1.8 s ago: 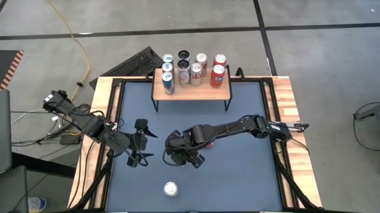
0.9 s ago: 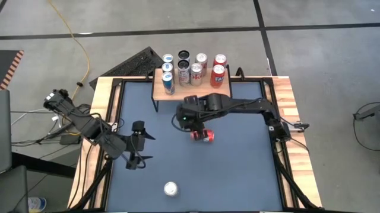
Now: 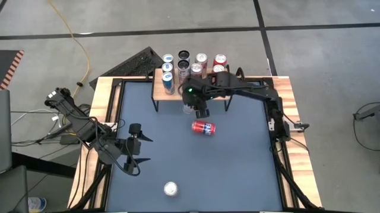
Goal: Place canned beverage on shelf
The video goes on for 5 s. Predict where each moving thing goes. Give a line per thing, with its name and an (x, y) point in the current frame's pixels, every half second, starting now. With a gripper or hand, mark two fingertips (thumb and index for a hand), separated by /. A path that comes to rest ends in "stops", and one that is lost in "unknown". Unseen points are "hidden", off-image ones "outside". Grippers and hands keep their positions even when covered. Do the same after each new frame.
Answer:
white can with black lid: (189, 105) (192, 93) (202, 86) (202, 85) (202, 85) (201, 86) (202, 85) (202, 85) (202, 85) (202, 84) (199, 83)
robot's right gripper: (191, 105)/(189, 95) (195, 91)/(195, 81) (205, 84)/(205, 76) (204, 85)/(205, 74) (204, 85)/(206, 75) (201, 85)/(203, 73) (202, 82)/(204, 67) (223, 80)/(224, 75) (215, 89)/(215, 89) (207, 91)/(207, 91) (207, 87)/(207, 87)

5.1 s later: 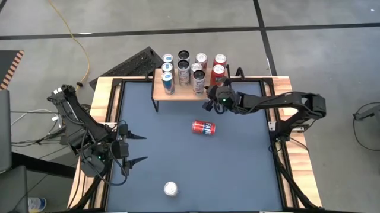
white can with black lid: (199, 83) (195, 83) (193, 83) (192, 82) (191, 82) (190, 83) (189, 84) (184, 85) (180, 86) stops
robot's left gripper: (147, 139)/(148, 157) (147, 139)/(148, 157) (147, 139)/(148, 157) (147, 139)/(148, 157) (147, 138)/(148, 156) (147, 138)/(148, 156) (147, 138)/(148, 156) (147, 138)/(149, 156) (148, 139)/(149, 157) (147, 114)/(155, 128) (173, 110)/(175, 118)
robot's right gripper: (206, 87)/(206, 87) (202, 86)/(202, 86) (200, 85)/(200, 85) (200, 80)/(200, 80) (199, 78)/(199, 78) (198, 77)/(198, 77) (197, 76)/(197, 76) (192, 79)/(192, 79) (193, 82)/(193, 82) (207, 96)/(207, 96) (232, 110)/(232, 110)

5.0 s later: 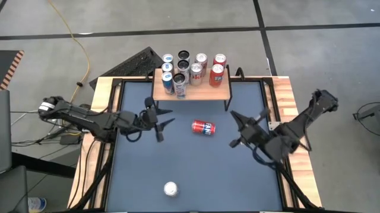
robot's left gripper: (173, 110)/(175, 118) (176, 99)/(176, 99) (176, 95)/(176, 95) (178, 94)/(178, 94) (176, 94)/(176, 94) (175, 89)/(175, 89) (176, 88)/(176, 88) (177, 88)/(177, 88) (175, 109)/(175, 109) (153, 124)/(153, 124) (152, 125)/(152, 125)
robot's right gripper: (232, 110)/(232, 110) (233, 116)/(233, 116) (231, 117)/(231, 117) (231, 118)/(231, 118) (231, 118)/(231, 118) (231, 119)/(231, 119) (231, 120)/(231, 120) (225, 119)/(225, 119) (220, 89)/(220, 89) (203, 67)/(203, 67) (202, 76)/(202, 73)

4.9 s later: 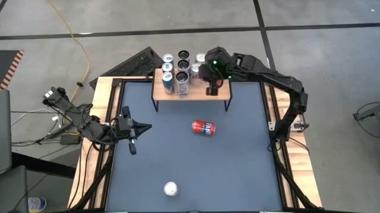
human hand: outside outside (222, 212)/(222, 200) (218, 212)/(218, 196) (216, 211)/(216, 194) (215, 211)/(215, 195) (217, 212)/(217, 199) (220, 212)/(220, 203) (221, 212)/(221, 204) (224, 212)/(225, 199) (229, 189)/(232, 174)
robot's left gripper: (152, 125)/(152, 125) (151, 120)/(152, 125) (150, 117)/(152, 125) stops
robot's right gripper: (199, 75)/(199, 74) (196, 77)/(196, 64) (198, 70)/(198, 58) (195, 72)/(195, 60) (197, 73)/(196, 62) (196, 73)/(195, 61) (195, 77)/(194, 67) (198, 78)/(198, 69) (199, 78)/(199, 68) (198, 71)/(198, 61) (205, 42)/(205, 40)

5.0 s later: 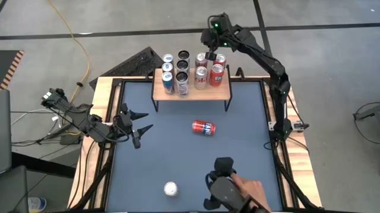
human hand: (229, 189)/(232, 174) (226, 195)/(229, 180) (225, 198)/(227, 183) (225, 200)/(227, 186) outside outside outside outside outside outside outside
robot's left gripper: (149, 114)/(153, 124) (149, 114)/(153, 124) (149, 114)/(153, 125) (149, 114)/(153, 125) (149, 115)/(153, 125) (150, 120)/(152, 131) (149, 119)/(152, 130) (149, 119)/(152, 130) (152, 126)/(153, 138) (155, 135)/(156, 146) (157, 133)/(158, 144)
robot's right gripper: (205, 42)/(205, 40) (205, 49)/(205, 49) (203, 53)/(203, 53) (202, 56)/(202, 56) (212, 62)/(212, 62) (208, 81)/(208, 81) (207, 85)/(207, 85) (205, 86)/(205, 86) (216, 114)/(216, 114) (214, 136)/(215, 125) (211, 108)/(213, 99)

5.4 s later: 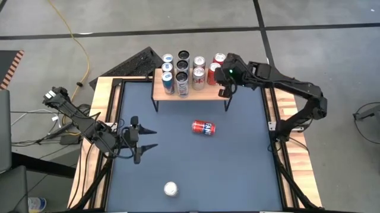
human hand: outside outside outside outside outside (240, 212)/(241, 206) (246, 212)/(247, 208) outside (260, 191)/(261, 176) (263, 187)/(267, 174) (265, 185)/(271, 173)
robot's left gripper: (157, 133)/(158, 144) (157, 131)/(158, 142) (156, 130)/(158, 141) (156, 131)/(158, 142) (156, 129)/(158, 140) (156, 128)/(158, 139) (156, 128)/(158, 139) (156, 129)/(158, 139) (156, 127)/(158, 138) (158, 121)/(161, 131) (159, 121)/(161, 132)
robot's right gripper: (216, 77)/(218, 70) (215, 75)/(215, 70) (218, 72)/(218, 72) (221, 70)/(221, 70) (211, 58)/(211, 58) (209, 61)/(209, 61) (214, 64)/(214, 64) (218, 62)/(218, 62) (220, 40)/(220, 40) (222, 38)/(222, 38) (221, 45)/(221, 45)

